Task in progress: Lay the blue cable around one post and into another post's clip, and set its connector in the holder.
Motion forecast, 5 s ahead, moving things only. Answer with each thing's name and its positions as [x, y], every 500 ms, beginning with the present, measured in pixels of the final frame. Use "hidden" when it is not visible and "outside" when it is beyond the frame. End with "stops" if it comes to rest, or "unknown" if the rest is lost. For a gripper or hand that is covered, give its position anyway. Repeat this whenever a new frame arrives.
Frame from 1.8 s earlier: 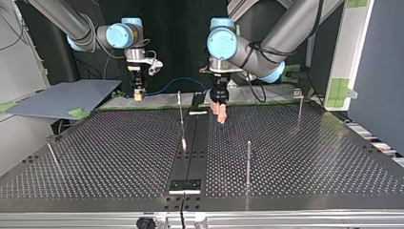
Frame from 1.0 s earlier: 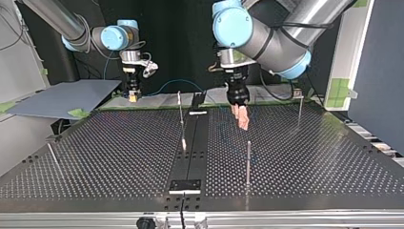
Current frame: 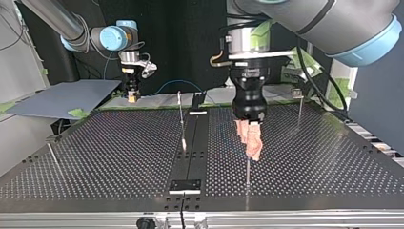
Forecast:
robot's left gripper: [248, 134] [245, 127] [248, 119] [258, 110] [264, 101] [268, 91] [272, 81] [274, 77] [282, 77] stops

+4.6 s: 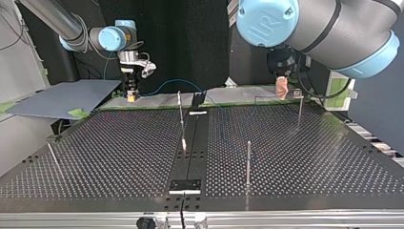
robot's left gripper: [281, 77] [281, 77] [269, 73] [244, 65] [226, 47] [221, 34] [219, 35] [214, 43] [207, 50] [200, 62] [194, 67]
robot's right gripper: [133, 97] [133, 97] [134, 97] [134, 96] [135, 94] [140, 92] stops

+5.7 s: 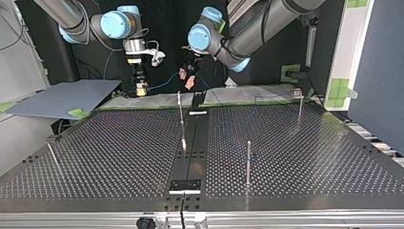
robot's left gripper: [187, 77] [188, 84] [188, 87] [192, 89] [194, 90] [194, 94] [192, 94] [190, 93] [191, 92] [190, 97] [196, 100]
robot's right gripper: [143, 90] [142, 91] [141, 92] [143, 92] [143, 93] [135, 100] [130, 99] [130, 100] [132, 98] [131, 99] [129, 101]

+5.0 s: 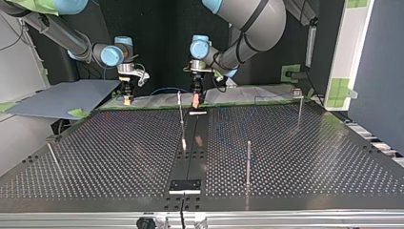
robot's left gripper: [196, 100] [195, 101] [196, 101] [194, 105] [195, 108] [194, 107] [191, 102] [192, 93] [189, 82] [182, 82] [179, 82]
robot's right gripper: [129, 101] [127, 102] [122, 103] [119, 105] [115, 106] stops

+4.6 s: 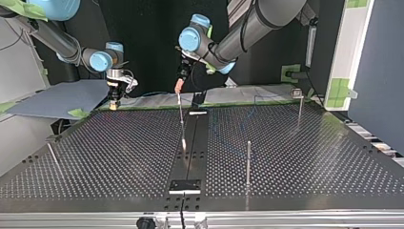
robot's left gripper: [181, 82] [179, 82] [179, 81] [180, 81] [184, 79] [184, 79] [185, 79] [185, 79] [187, 81] [197, 89] [215, 106]

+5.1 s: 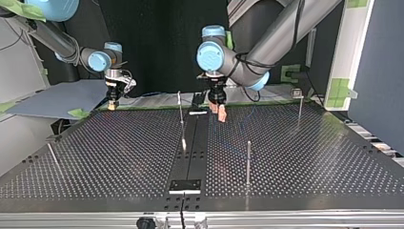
blue cable: [217, 120] [217, 120] [217, 120] [217, 120] [217, 120] [216, 120] [216, 120] [213, 121] [210, 121] [206, 121] [200, 118]
robot's left gripper: [217, 109] [226, 122] [248, 140] [248, 136] [257, 145] [252, 148] [259, 151] stops
robot's right gripper: [114, 105] [114, 105] [114, 105] [114, 105] [114, 105] [115, 104] [113, 105] [106, 108] [103, 112] [88, 124] [68, 128]

